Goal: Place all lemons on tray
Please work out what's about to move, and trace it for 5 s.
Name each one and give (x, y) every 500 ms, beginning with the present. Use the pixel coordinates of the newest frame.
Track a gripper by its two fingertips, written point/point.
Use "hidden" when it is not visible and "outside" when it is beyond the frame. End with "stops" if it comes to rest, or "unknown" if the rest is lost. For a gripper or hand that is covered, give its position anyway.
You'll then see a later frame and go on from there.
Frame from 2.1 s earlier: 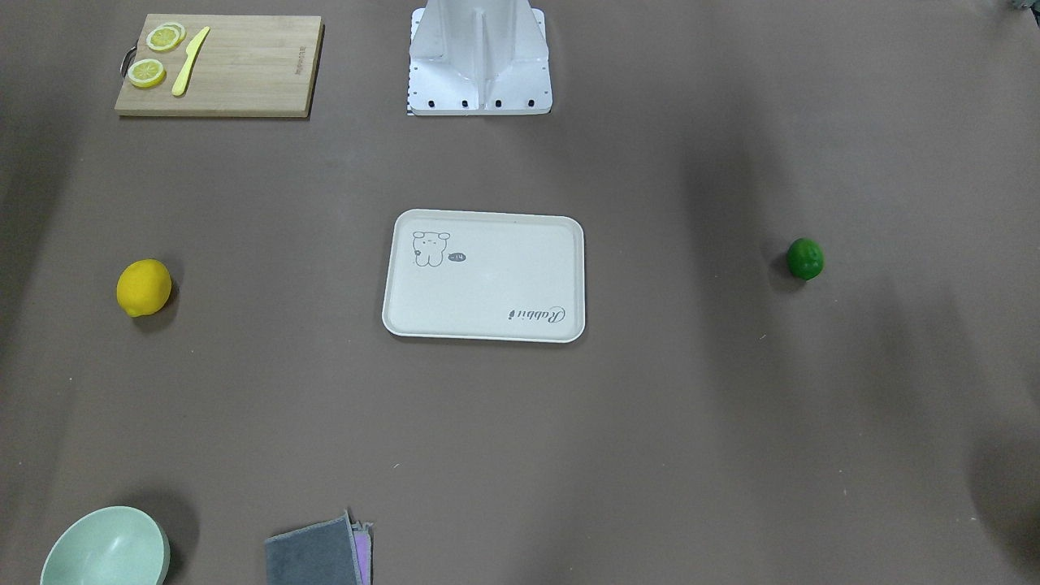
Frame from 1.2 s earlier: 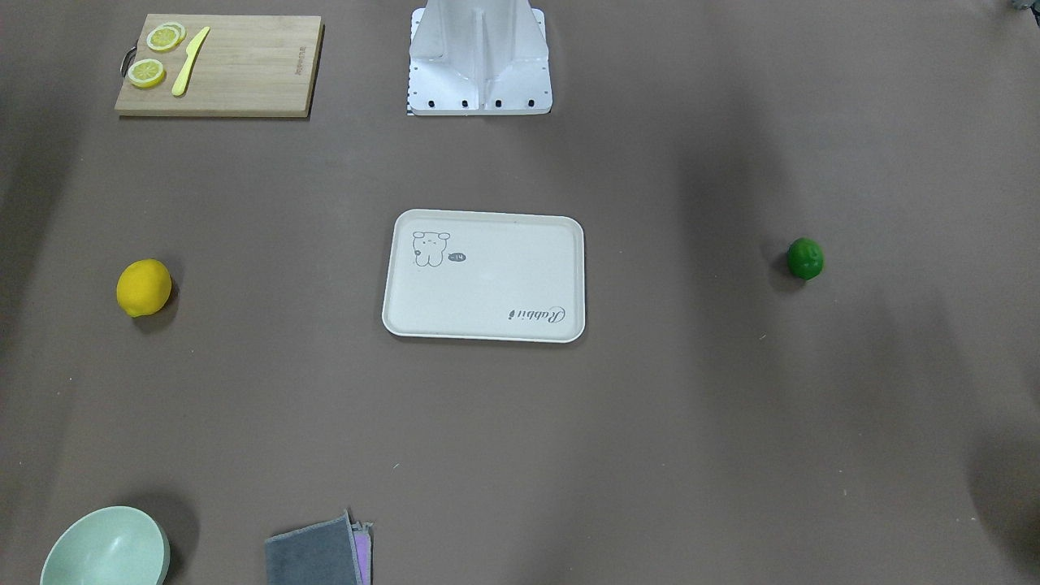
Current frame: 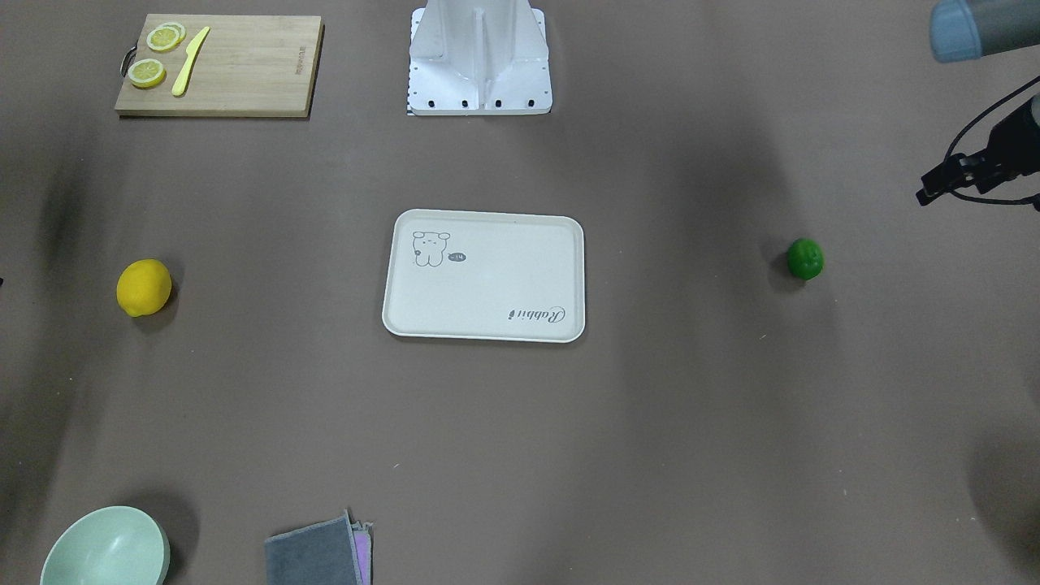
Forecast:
yellow lemon: (145, 288) (145, 288) (145, 288) (145, 288) (145, 288) (145, 288) (135, 289) (121, 291) (198, 300) (303, 309) (381, 292)
green lime: (804, 258) (804, 258) (804, 258) (804, 258) (804, 258) (804, 258) (811, 261) (820, 266) (797, 267) (755, 263) (673, 244)
robot's left gripper: (979, 190)/(924, 200) (897, 229)/(850, 244) (847, 253)/(800, 269) (824, 252)/(777, 262) (818, 247)/(777, 253) (806, 248)/(782, 251) (803, 243)/(779, 246) (821, 248)/(796, 251) (815, 257)/(785, 260) (762, 245)/(730, 251) (645, 218)/(617, 229)
robot's right gripper: outside (111, 274)/(53, 271) (166, 268)/(106, 269) (173, 272)/(113, 274) (181, 284)/(121, 287) (178, 291)/(117, 294) (173, 287)/(120, 289) (148, 286)/(106, 288) (179, 301)/(135, 305) (329, 305)/(286, 309) (426, 281)/(385, 287)

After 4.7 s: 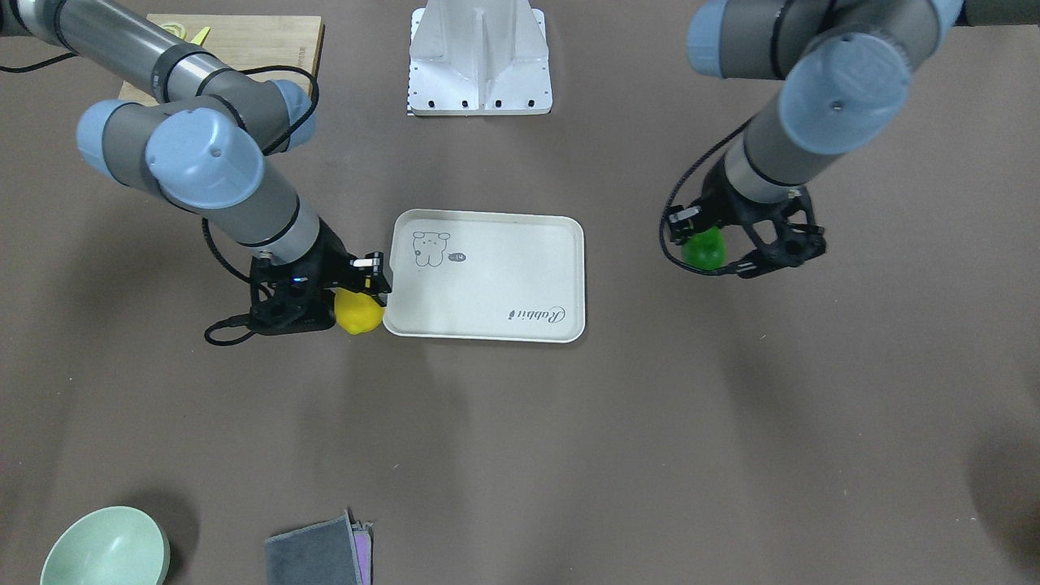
yellow lemon: (359, 305) (398, 282) (434, 260) stops
green lime: (704, 247) (651, 242) (600, 238) (573, 239) (545, 238) (530, 242) (524, 251) (518, 259) stops
robot's left gripper: (707, 229)/(676, 238) (626, 215)/(599, 226) (599, 219)/(574, 233) (582, 222)/(557, 237) (550, 220)/(527, 236) (524, 225)/(500, 240) (523, 222)/(488, 242) (573, 220)/(522, 244) (719, 227)/(660, 244) (882, 231)/(823, 242) (988, 206)/(931, 211)
robot's right gripper: (383, 299)/(341, 304) (441, 268)/(402, 274) (453, 251)/(415, 257) (456, 251)/(401, 260) (358, 287)/(298, 290) (175, 329)/(110, 325) (3, 310)/outside outside outside outside outside

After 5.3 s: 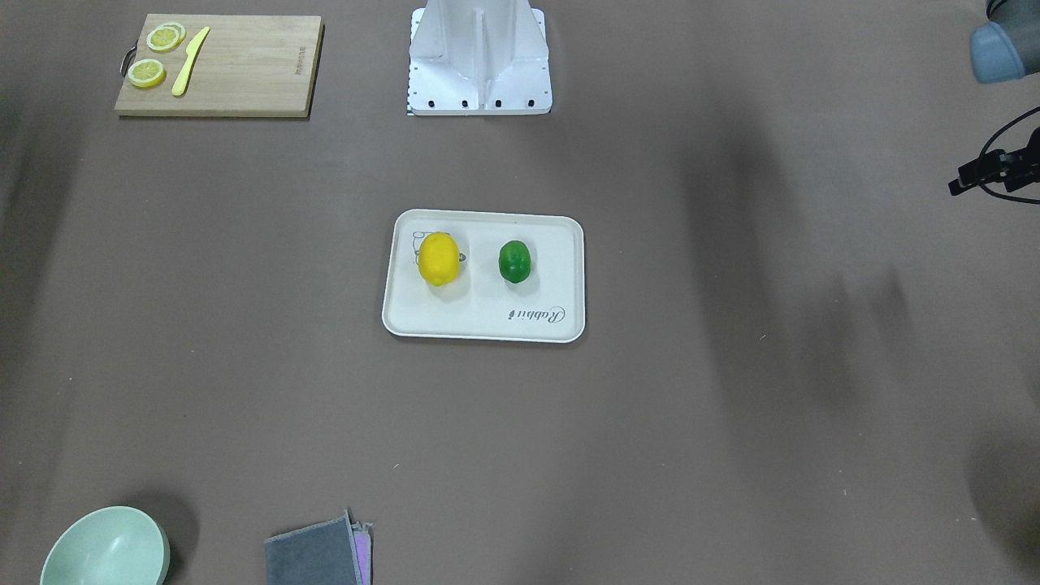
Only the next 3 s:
robot's left gripper: (1005, 188)/(953, 190) outside/(1023, 164) outside outside outside outside outside

